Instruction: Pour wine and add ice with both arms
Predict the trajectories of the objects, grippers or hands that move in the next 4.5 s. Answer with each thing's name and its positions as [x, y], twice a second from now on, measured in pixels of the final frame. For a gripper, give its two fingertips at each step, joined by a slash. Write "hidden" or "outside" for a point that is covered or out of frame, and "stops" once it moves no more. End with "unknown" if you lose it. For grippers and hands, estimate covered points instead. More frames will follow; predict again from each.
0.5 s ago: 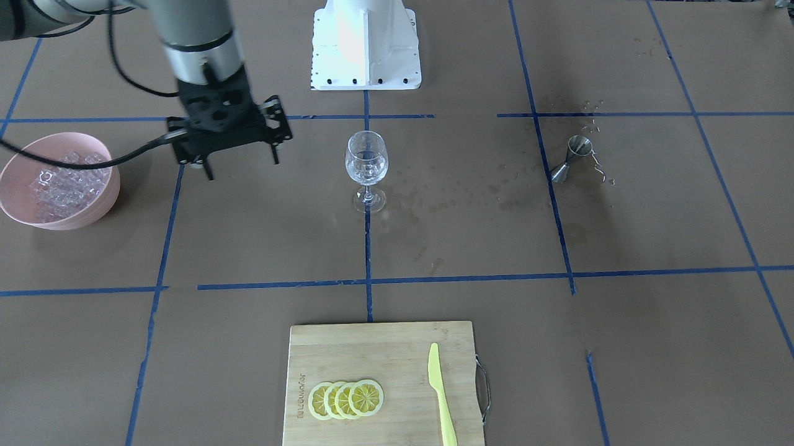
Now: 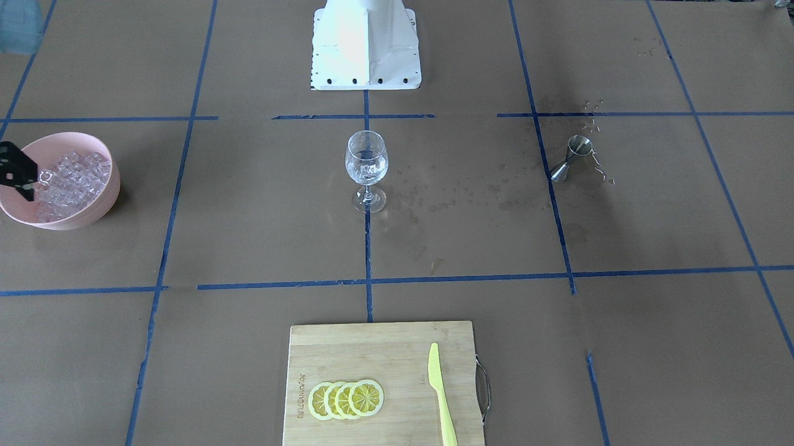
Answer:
robot's left gripper: outside outside outside/[787, 117] outside outside stops
robot's right gripper: [33, 203]/outside outside outside outside outside outside outside outside outside outside

